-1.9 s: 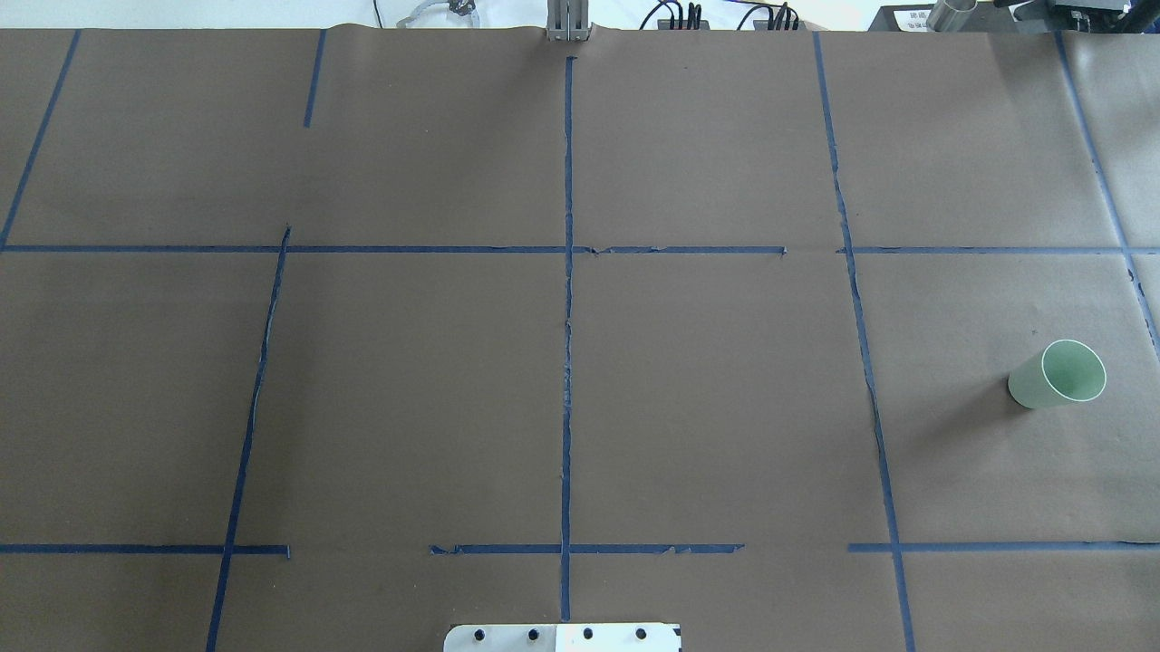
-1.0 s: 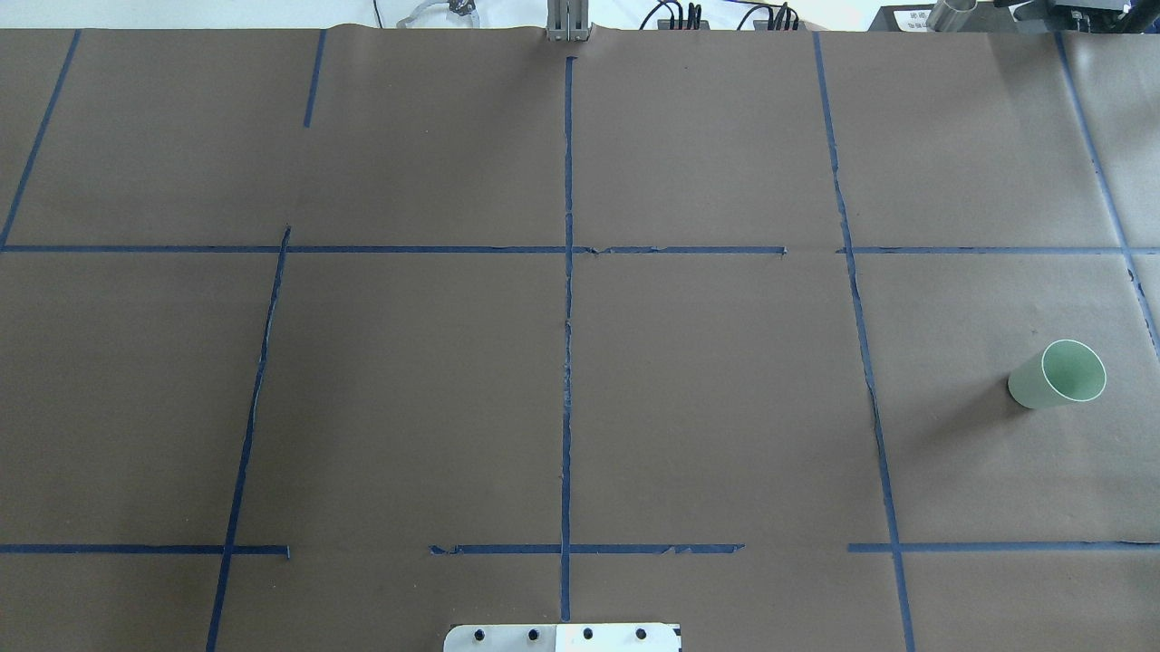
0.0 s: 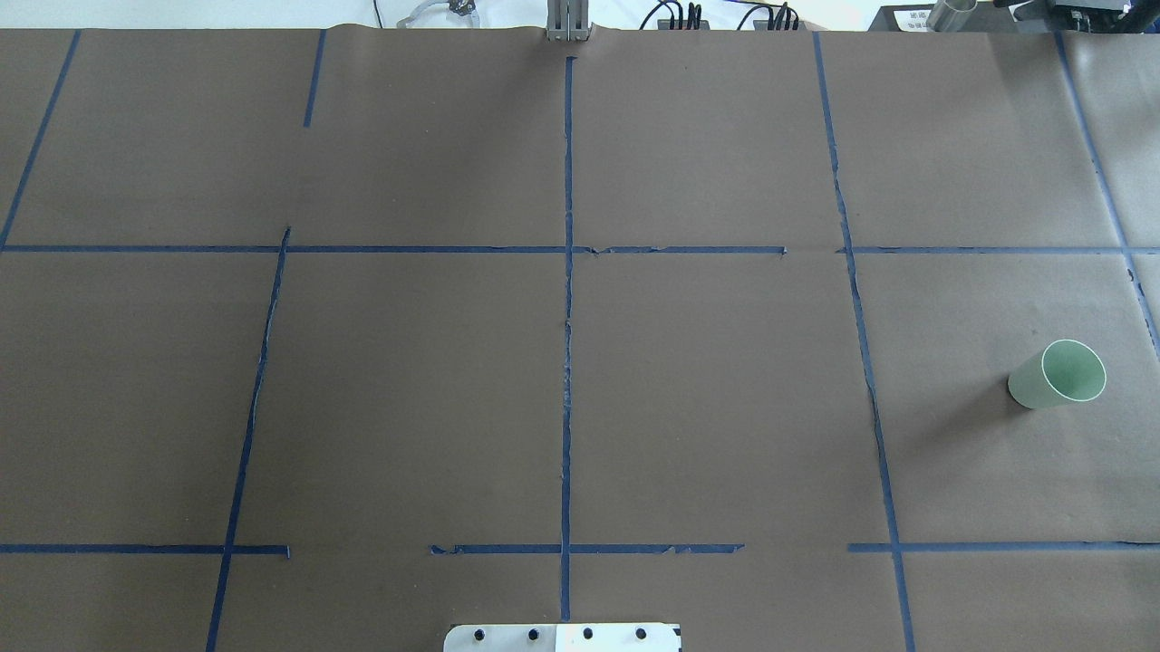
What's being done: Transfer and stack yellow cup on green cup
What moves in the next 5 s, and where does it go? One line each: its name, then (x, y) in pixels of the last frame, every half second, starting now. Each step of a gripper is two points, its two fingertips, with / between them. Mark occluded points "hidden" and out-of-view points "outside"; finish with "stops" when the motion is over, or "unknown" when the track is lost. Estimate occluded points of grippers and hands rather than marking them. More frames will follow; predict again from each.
robot's left gripper: outside outside/(27, 294) outside/(61, 368) outside outside outside outside outside outside outside outside

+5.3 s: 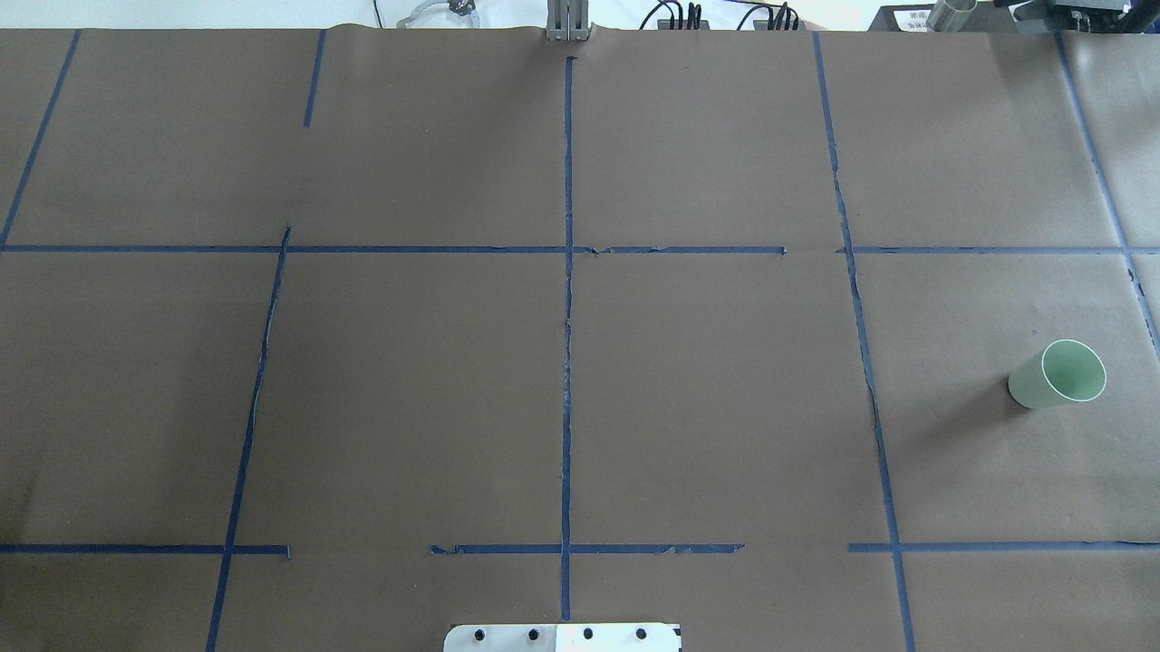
yellow cup: hidden hidden hidden hidden hidden (2, 103) (82, 26) (281, 41) (412, 66) (505, 95) (534, 129)
robot's left gripper: outside outside outside outside outside outside/(22, 127) (107, 23)/(153, 30) (290, 51)/(341, 55) (401, 77)/(456, 82) (486, 109)/(538, 112) (510, 141)/(561, 143)
robot's right gripper: outside outside outside outside outside outside outside outside (1146, 239)/outside (973, 146)/(1051, 154) (788, 113)/(870, 120)

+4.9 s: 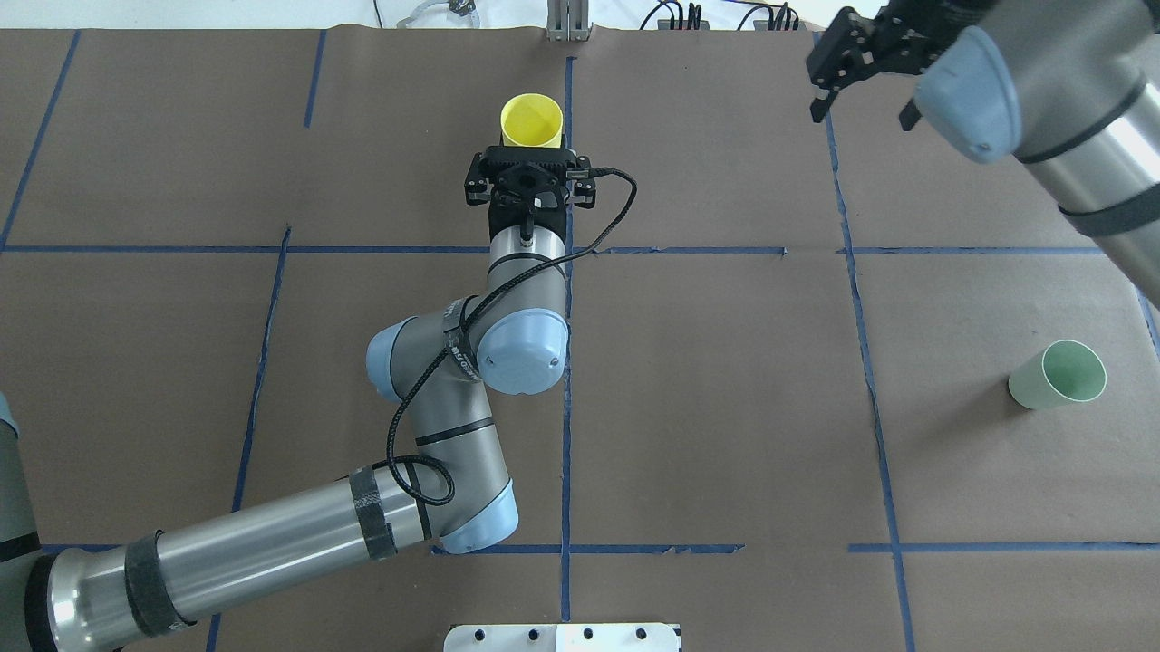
yellow cup: (533, 127) (541, 141) (544, 148) (544, 150) (544, 150) (544, 151) (542, 152) (542, 152) (542, 152) (541, 152) (540, 143)
robot's left gripper: (508, 138)/(559, 140) (519, 154)/(569, 156) (520, 159)/(571, 162) (521, 160)/(571, 162) (520, 160)/(570, 162) (521, 159)/(571, 162) (520, 160)/(570, 162) (519, 161)/(569, 163) stops
robot's right gripper: (816, 120)/(898, 127) (650, 88)/(734, 93) (576, 107)/(659, 111) (566, 125)/(634, 128) (553, 119)/(617, 124) (536, 138)/(591, 141) (547, 146)/(596, 147) (552, 149)/(592, 149) (555, 160)/(589, 160) (570, 160)/(574, 160) (571, 159)/(573, 159)

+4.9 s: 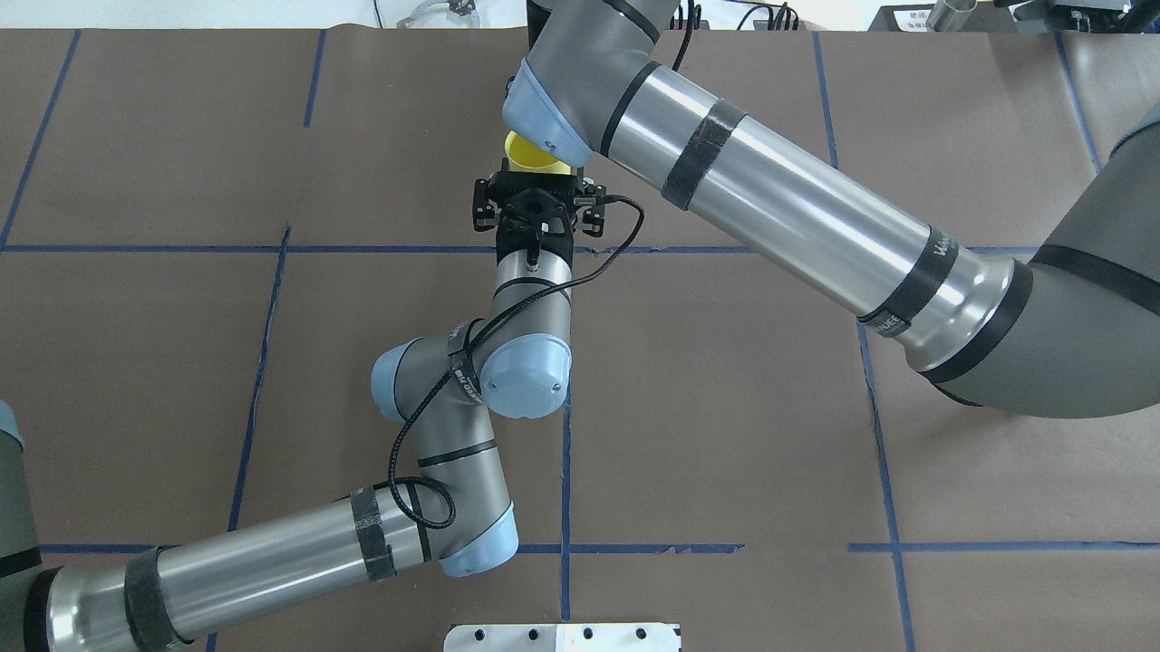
yellow cup: (538, 150) (548, 99) (558, 48) (602, 21) (742, 74) (905, 176) (1070, 296) (1119, 349) (1113, 343) (1108, 342) (1093, 352)
robot's left gripper: (511, 162)/(574, 166) (498, 169)/(568, 174) (483, 177)/(552, 183) (469, 142)/(539, 156) (389, 84)/(459, 103) (280, 124)/(352, 136) (232, 160)/(308, 166) (227, 173)/(303, 176) stops
robot's right gripper: (571, 159)/(573, 159) (570, 129)/(572, 129) outside outside/(638, 0) (773, 69)/(775, 70) (925, 159)/(927, 159) (1098, 288)/(1100, 288) (1158, 347)/outside (1145, 336)/(1147, 335) (1139, 334)/(1141, 334) (1132, 339)/(1134, 338)

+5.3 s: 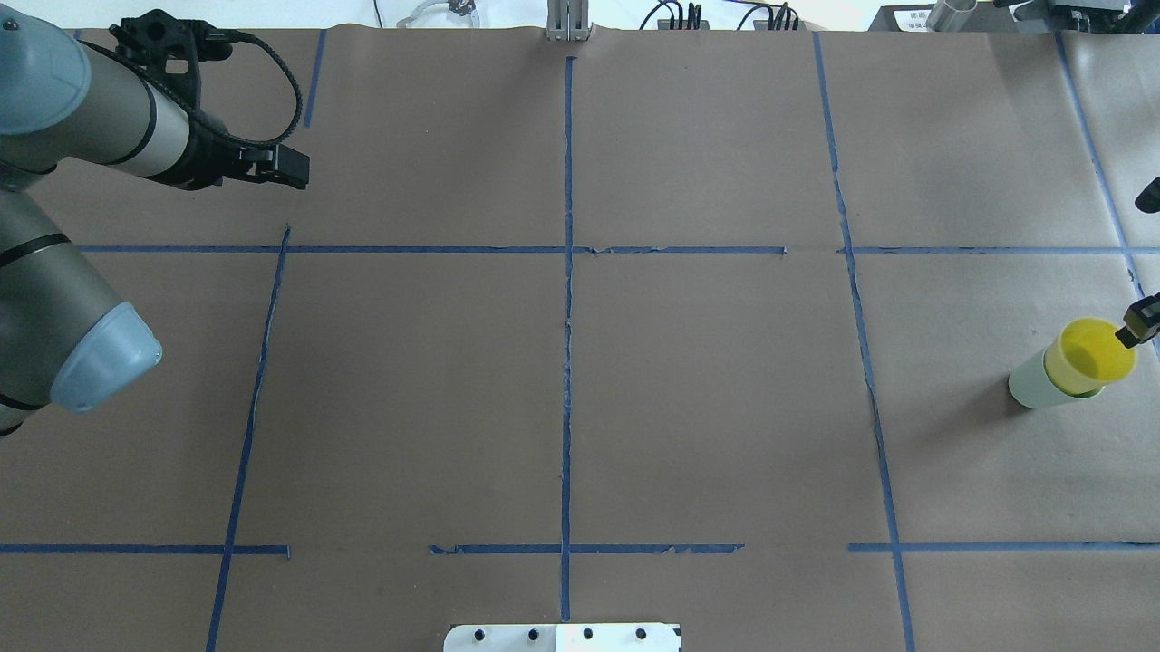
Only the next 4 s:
robot's left gripper: (224, 177)/(301, 181) (226, 188)/(301, 192) (126, 195)/(198, 213) outside outside outside outside stops
robot's right gripper: (1126, 343)/(1133, 340) (1137, 341)/outside outside outside stops

